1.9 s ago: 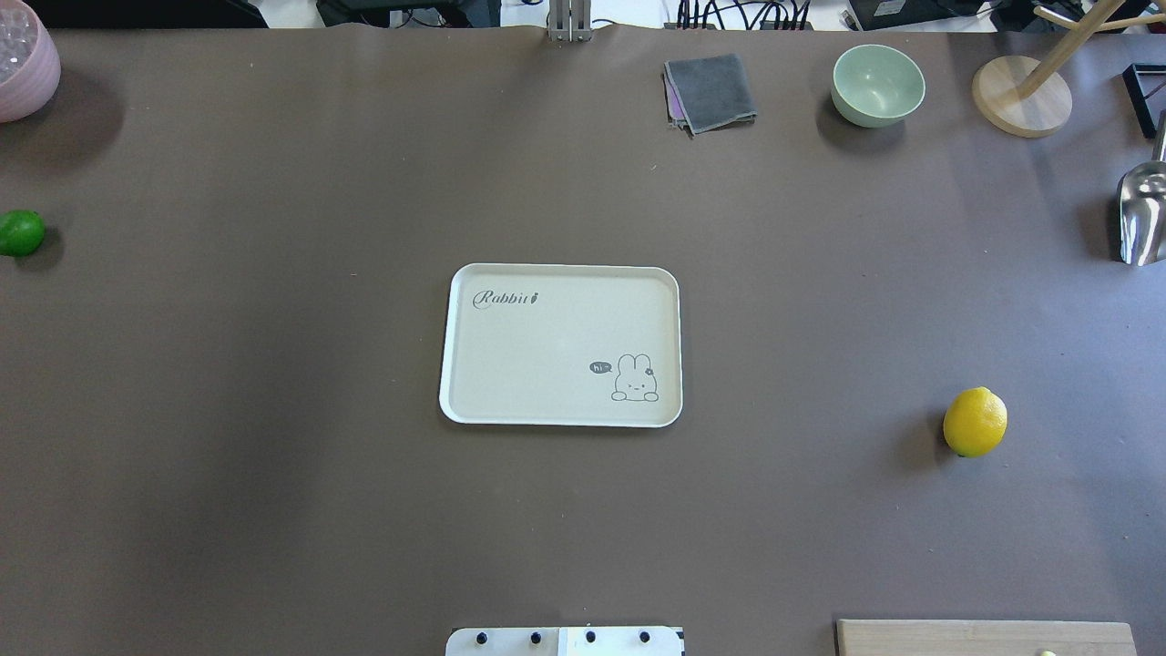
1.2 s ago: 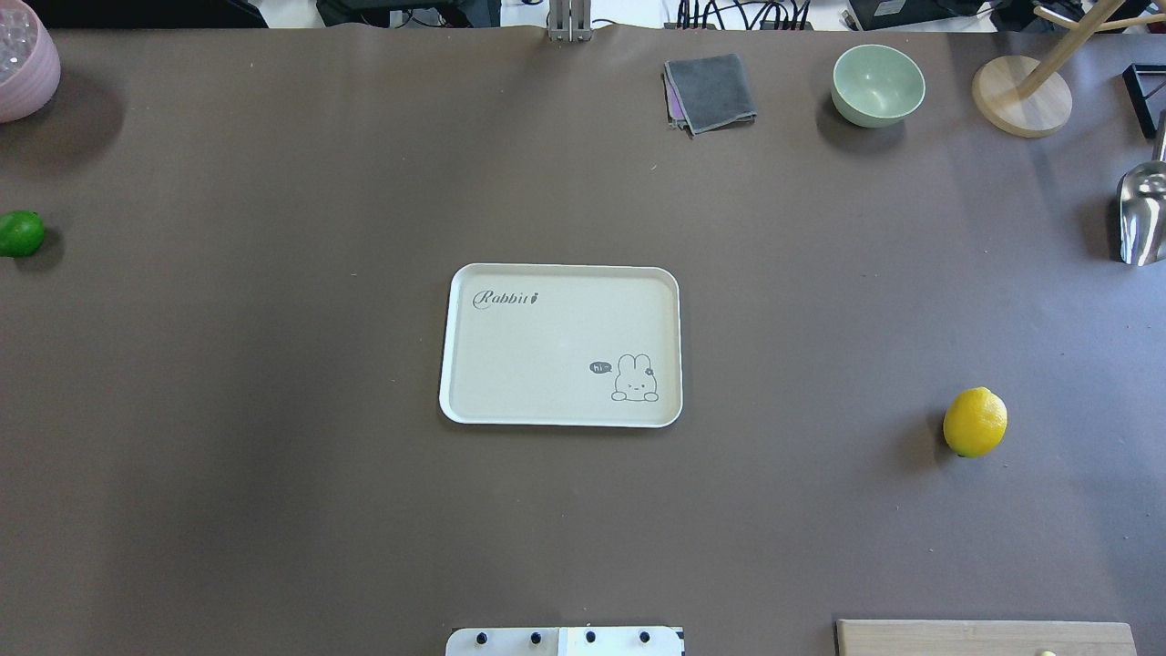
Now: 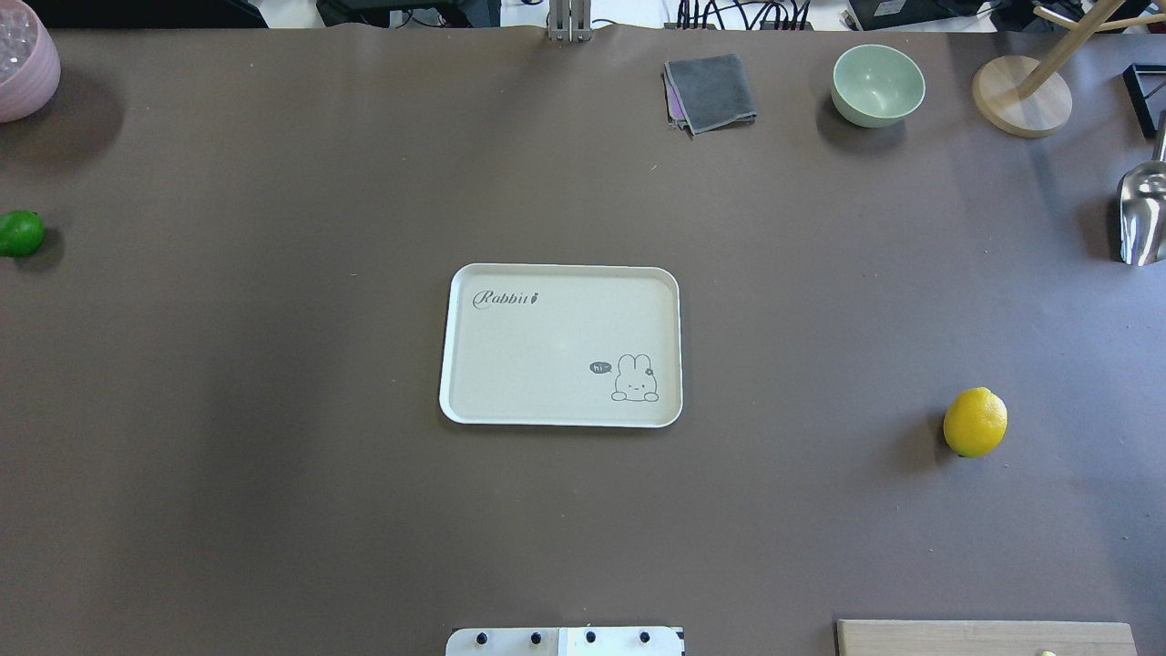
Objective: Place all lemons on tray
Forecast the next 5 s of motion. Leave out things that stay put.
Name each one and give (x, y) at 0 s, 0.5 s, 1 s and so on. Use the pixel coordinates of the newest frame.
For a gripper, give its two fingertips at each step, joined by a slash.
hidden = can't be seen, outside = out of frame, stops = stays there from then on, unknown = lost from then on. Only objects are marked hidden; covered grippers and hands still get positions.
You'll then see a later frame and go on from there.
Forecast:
green lime: (18, 233) (18, 233) (18, 233) (18, 233) (18, 233) (18, 233) (18, 233) (33, 207) (89, 189) (209, 210) (328, 255)
robot's left gripper: outside outside outside outside/(3, 205) outside/(23, 236) outside/(24, 242) outside/(31, 242) (18, 188)/(44, 209) (62, 153)/(89, 170) (215, 192)/(241, 200) (391, 258)/(418, 261)
robot's right gripper: outside outside (1081, 277)/(1156, 272) (1020, 297)/(1093, 295) (1016, 299)/(1089, 296) (1016, 299)/(1089, 296) (1016, 299)/(1088, 295) (1013, 296)/(1085, 293) (1012, 295)/(1084, 292) (1010, 296)/(1082, 292) (1013, 305)/(1085, 295)

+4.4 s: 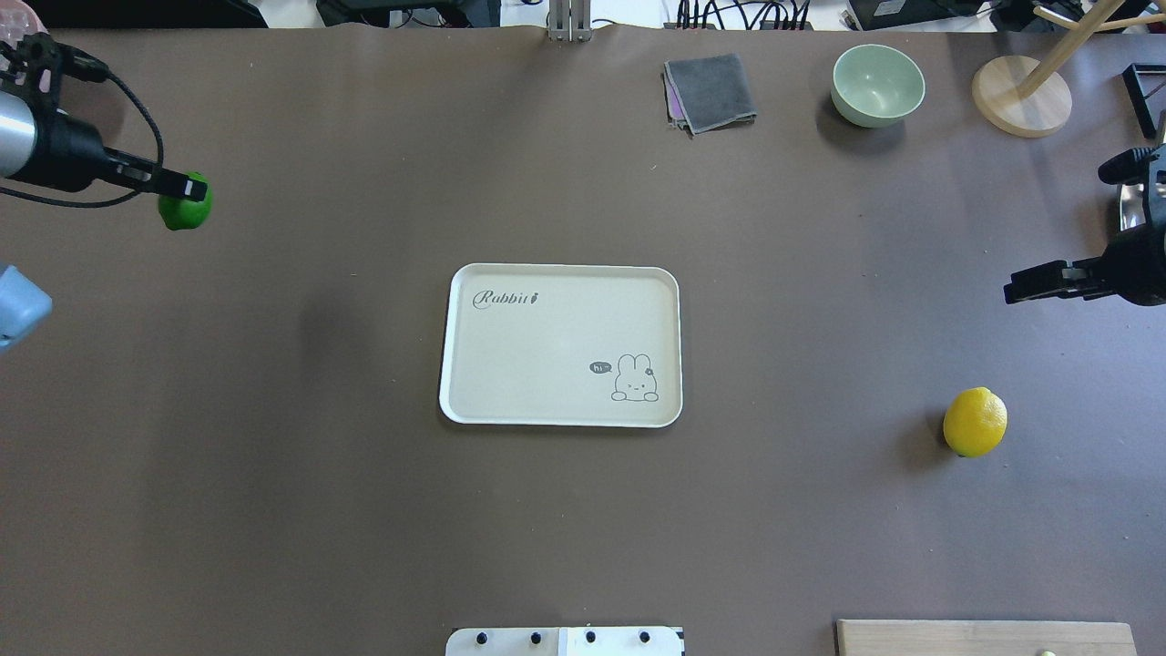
green lime: (184, 200) (303, 246) (423, 291) (524, 325) stops
yellow lemon: (975, 423) (975, 423) (975, 423) (975, 423) (975, 423) (975, 423) (975, 423) (942, 413) (862, 390) (782, 366) (732, 352)
robot's left gripper: (179, 180)/(205, 189) (355, 241)/(382, 245) (468, 302)/(497, 306) (444, 293)/(502, 301) (374, 262)/(430, 273) stops
robot's right gripper: (1010, 295)/(1082, 292) (1012, 302)/(1084, 294) (1018, 312)/(1088, 298) (1011, 317)/(1080, 308) (1013, 364)/(1080, 361) (989, 377)/(1059, 394) (950, 398)/(1018, 420) (933, 427)/(1000, 443) (916, 419)/(963, 430) (787, 371)/(836, 383) (649, 350)/(696, 359)

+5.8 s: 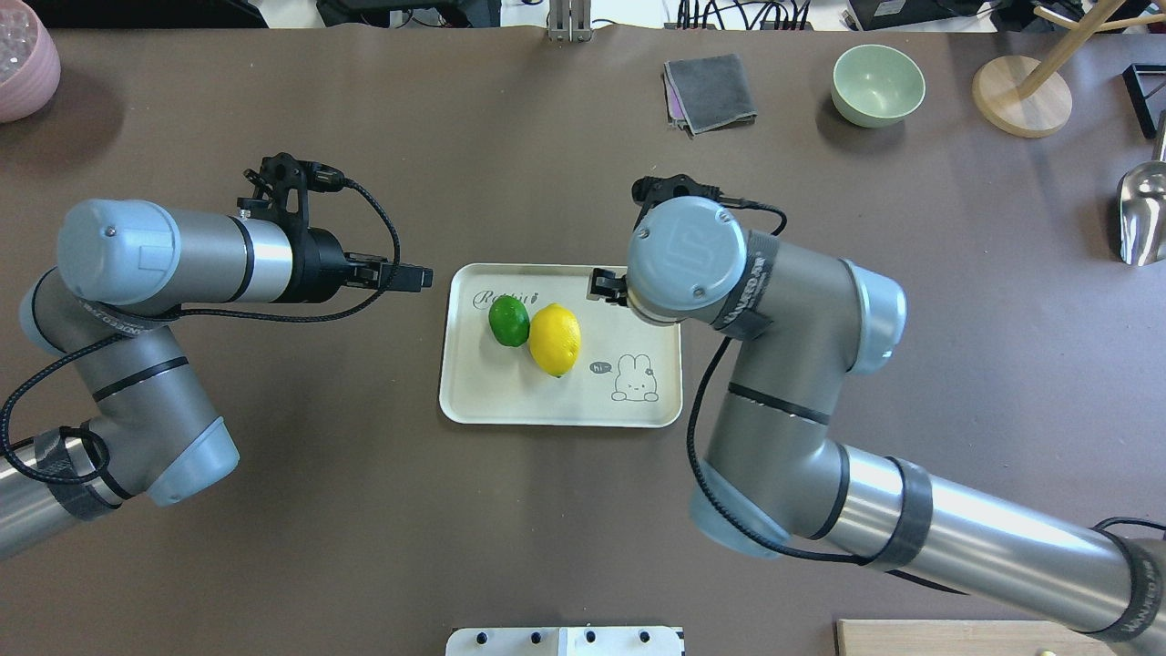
green lime: (508, 321) (499, 324) (489, 328) stops
robot's left gripper: (373, 264)/(429, 276) (370, 265)/(426, 277) (358, 268)/(414, 287) (280, 218)/(334, 242) (79, 115)/(132, 152) outside outside outside outside stops
robot's right gripper: (618, 297)/(689, 309) (765, 273)/(840, 266) (962, 262)/(1039, 245) outside outside outside stops

